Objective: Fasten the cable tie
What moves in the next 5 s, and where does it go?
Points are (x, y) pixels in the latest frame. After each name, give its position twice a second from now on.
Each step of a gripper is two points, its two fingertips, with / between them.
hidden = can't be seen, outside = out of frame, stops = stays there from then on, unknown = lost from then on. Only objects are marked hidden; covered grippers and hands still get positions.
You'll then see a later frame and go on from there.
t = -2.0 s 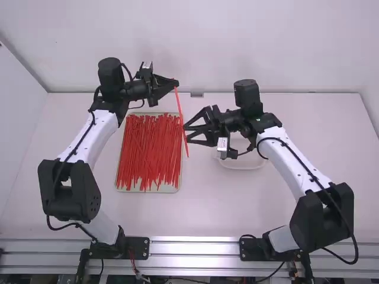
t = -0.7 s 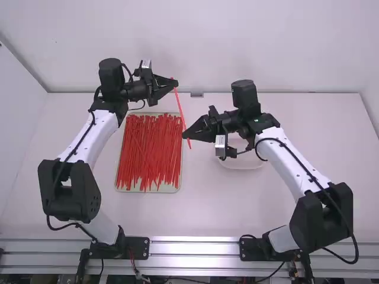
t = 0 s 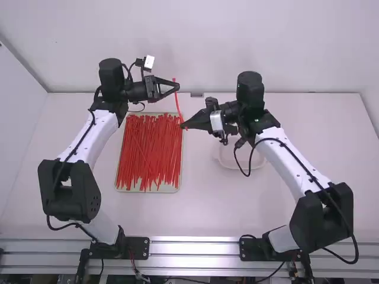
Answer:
red cable tie: (178, 105) (177, 102) (177, 95) (178, 100) (176, 101) (179, 99) (181, 98) stops
robot's left gripper: (179, 86)/(179, 86) (180, 88)/(180, 88) (180, 84)/(180, 84) (180, 86)/(180, 86) (180, 91)/(180, 91) (181, 88)/(181, 88) (187, 85)/(187, 85) stops
robot's right gripper: (181, 127)/(181, 127) (179, 125)/(179, 125) (176, 104)/(176, 104) (179, 111)/(179, 111) (173, 111)/(173, 111) (176, 107)/(176, 107) (177, 106)/(177, 106) (180, 103)/(180, 103) stops

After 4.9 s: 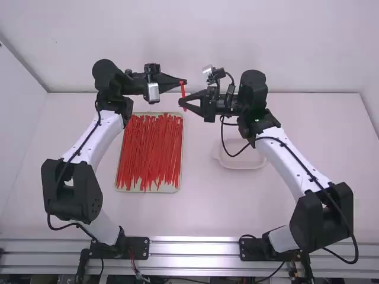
red cable tie: (183, 96) (183, 96) (183, 96) (183, 97) (183, 97) (184, 98) (187, 105) (189, 110) stops
robot's left gripper: (187, 82)/(187, 82) (187, 83)/(187, 83) (187, 85)/(187, 85) (187, 90)/(187, 90) (188, 91)/(188, 91) (189, 94)/(189, 94) (189, 99)/(189, 99) (195, 104)/(195, 104) stops
robot's right gripper: (180, 101)/(180, 101) (179, 102)/(179, 102) (179, 99)/(179, 99) (179, 97)/(179, 97) (179, 95)/(179, 95) (183, 107)/(184, 97) (193, 104)/(193, 94) (192, 98)/(193, 89) (187, 97)/(187, 95) stops

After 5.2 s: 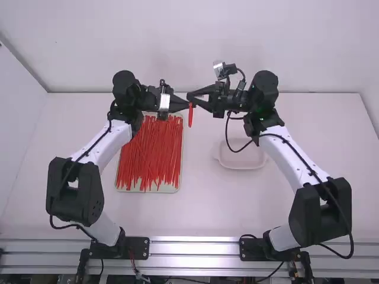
red cable tie: (191, 111) (191, 112) (192, 112) (192, 111) (192, 111) (191, 111) (191, 109) (190, 104) (190, 96) (192, 93) (194, 92)
robot's left gripper: (196, 106)/(196, 106) (196, 111)/(196, 111) (196, 112)/(196, 112) (196, 115)/(196, 115) (195, 124)/(195, 124) (194, 129)/(194, 129) (193, 132)/(193, 132) (193, 128)/(193, 128) (194, 122)/(194, 122) (197, 115)/(197, 115) (199, 114)/(199, 114)
robot's right gripper: (187, 96)/(187, 96) (188, 95)/(188, 95) (188, 94)/(188, 94) (189, 92)/(189, 92) (191, 90)/(191, 90) (190, 90)/(190, 90) (198, 87)/(200, 81) (225, 83)/(232, 72) (212, 101)/(218, 90) (195, 109)/(202, 97) (189, 109)/(195, 100)

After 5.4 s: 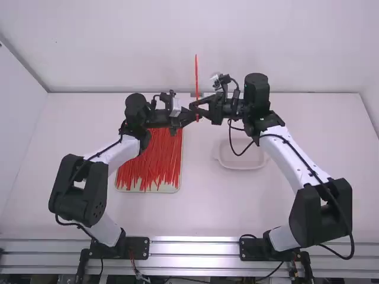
red cable tie: (197, 91) (211, 90) (226, 94) (234, 109) (243, 127) (241, 139) (237, 146) stops
robot's left gripper: (202, 116)/(202, 116) (198, 99)/(202, 124) (198, 106)/(203, 126) (191, 114)/(199, 132) (185, 115)/(194, 132) (184, 118)/(194, 134) (184, 120)/(193, 136) (183, 121)/(193, 135) (182, 124)/(193, 137) (158, 118)/(171, 126) (148, 136)/(157, 139)
robot's right gripper: (190, 105)/(190, 105) (196, 104)/(196, 104) (217, 110)/(217, 110) (226, 120)/(226, 120) (237, 135)/(237, 135) (236, 143)/(237, 143) (231, 142)/(251, 144) (234, 140)/(255, 142) (237, 144)/(259, 145) (253, 145)/(273, 144) (262, 164)/(272, 164)

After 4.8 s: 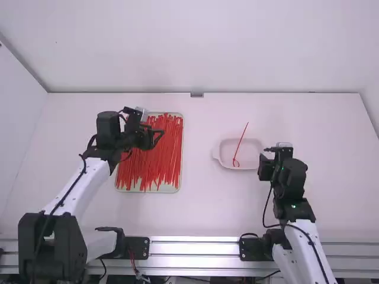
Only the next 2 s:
robot's left gripper: (152, 128)/(163, 133) (140, 151)/(145, 152) (131, 172)/(131, 172) (129, 172)/(129, 172) (126, 165)/(126, 165)
robot's right gripper: (261, 155)/(275, 155) (263, 172)/(268, 172) (270, 165)/(270, 165) (273, 162)/(273, 162) (273, 162)/(273, 162)

